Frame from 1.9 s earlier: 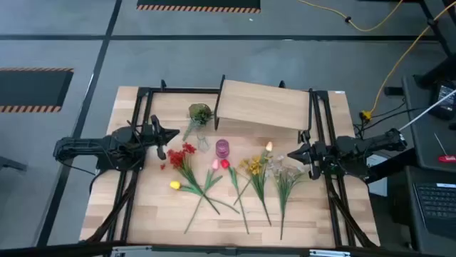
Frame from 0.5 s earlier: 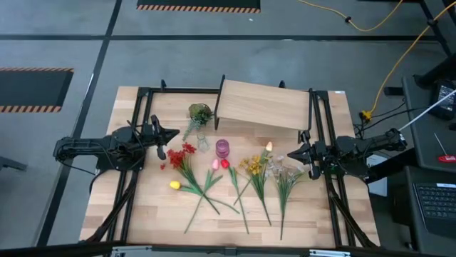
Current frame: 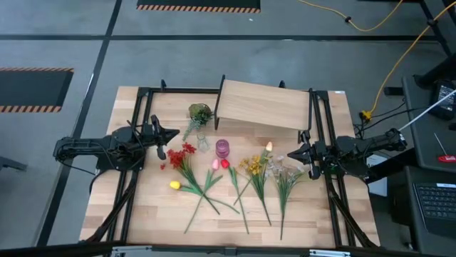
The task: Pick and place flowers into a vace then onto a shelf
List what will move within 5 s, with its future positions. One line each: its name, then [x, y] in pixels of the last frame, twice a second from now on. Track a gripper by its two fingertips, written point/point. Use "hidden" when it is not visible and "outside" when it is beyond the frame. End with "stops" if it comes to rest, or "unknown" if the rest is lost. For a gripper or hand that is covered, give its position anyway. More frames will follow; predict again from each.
robot's left gripper: [180, 132]/[180, 132] [180, 132]/[180, 132] [180, 132]/[180, 132] [180, 132]/[180, 132] [180, 132]/[180, 132] [180, 131]/[180, 132] [180, 133]/[180, 133] [180, 138]/[180, 138] [188, 138]/[188, 138] [196, 145]/[196, 145] [201, 156]/[201, 156]
robot's right gripper: [288, 156]/[288, 155] [288, 156]/[288, 155] [288, 156]/[288, 155] [288, 156]/[288, 155] [288, 156]/[288, 155] [288, 155]/[288, 155] [289, 154]/[289, 154] [289, 154]/[289, 154] [291, 151]/[291, 151] [282, 154]/[282, 154] [272, 156]/[272, 156]

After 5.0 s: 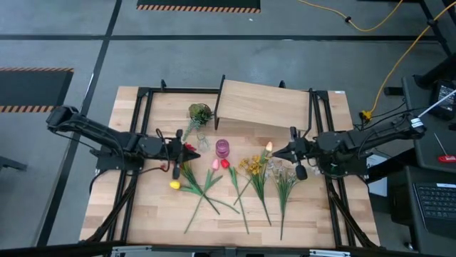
robot's right gripper: [272, 156]/[272, 156] [264, 164]/[264, 164] [256, 185]/[256, 185] [246, 203]/[246, 203] [247, 206]/[247, 206] [245, 205]/[246, 203] [242, 208]/[245, 200] [239, 207]/[243, 200] [238, 206]/[242, 198] stops

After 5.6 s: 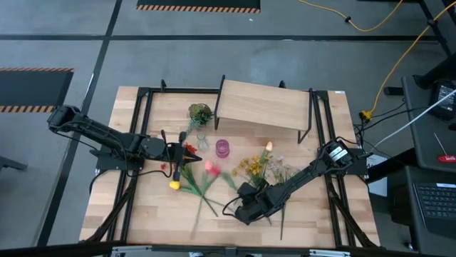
red tulip: [232, 186] [236, 177] [230, 170] [231, 165] [233, 160] [231, 158] [230, 156] [231, 156] [231, 155] [229, 153] [220, 149]
robot's left gripper: [202, 159]/[202, 160] [202, 159]/[202, 160] [202, 159]/[202, 159] [202, 159]/[202, 159] [204, 155]/[203, 160] [211, 151]/[210, 162] [228, 151]/[228, 161] [235, 155]/[234, 166] [236, 153]/[236, 159] [235, 157]/[235, 157] [222, 151]/[221, 151]
robot's right gripper: [245, 196]/[245, 195] [249, 188]/[249, 188] [248, 180]/[248, 180] [246, 168]/[246, 168] [242, 162]/[242, 162] [236, 160]/[236, 160] [236, 158]/[236, 158] [236, 159]/[236, 159] [236, 159]/[236, 159] [236, 162]/[236, 160] [237, 165]/[236, 161]

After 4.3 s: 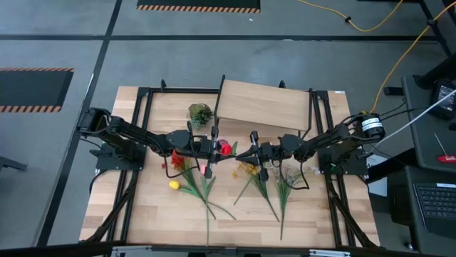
red tulip: [230, 153] [227, 153] [209, 142] [192, 131] [185, 125] [187, 125] [194, 128] [198, 128] [200, 131] [201, 133] [207, 132]
robot's left gripper: [236, 154]/[236, 155] [229, 155]/[229, 155] [212, 144]/[212, 145] [195, 129]/[195, 129] [189, 124]/[189, 124] [189, 124]/[189, 124] [194, 128]/[194, 128] [198, 129]/[198, 129] [198, 128]/[199, 131] [194, 123]/[197, 129] [189, 124]/[192, 132]

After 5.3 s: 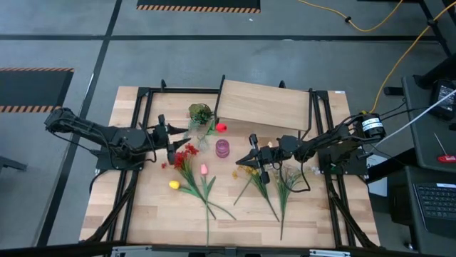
robot's left gripper: [189, 131]/[191, 139] [192, 152]/[191, 158] [191, 158]/[191, 162] [190, 166]/[190, 166] [188, 171]/[188, 171] [187, 171]/[187, 171] [187, 171]/[187, 171] [187, 171]/[187, 171] [187, 171]/[187, 171] [191, 159]/[190, 163] [193, 164]/[193, 170]
robot's right gripper: [236, 163]/[236, 163] [229, 159]/[229, 159] [220, 171]/[220, 171] [209, 193]/[209, 193] [208, 199]/[208, 199] [206, 202]/[206, 201] [205, 202]/[207, 197] [202, 201]/[204, 196] [200, 193]/[200, 188] [207, 177]/[207, 172] [213, 171]/[212, 165]

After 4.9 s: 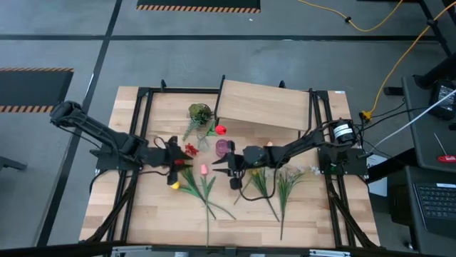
red flower bunch: [187, 173] [187, 173] [187, 173] [187, 173] [187, 173] [187, 173] [187, 173] [189, 171] [190, 169] [193, 166] [197, 163]
robot's left gripper: [193, 161]/[193, 167] [193, 177]/[196, 183] [191, 181]/[194, 184] [190, 178]/[195, 180] [189, 181]/[194, 181] [185, 181]/[190, 181] [187, 180]/[192, 180] [187, 180]/[192, 179] [190, 179]/[194, 179] [195, 171]/[195, 171] [196, 174]/[196, 174]
robot's right gripper: [213, 171]/[213, 165] [214, 173]/[213, 167] [223, 193]/[221, 188] [228, 198]/[225, 192] [229, 199]/[226, 194] [231, 206]/[228, 200] stops

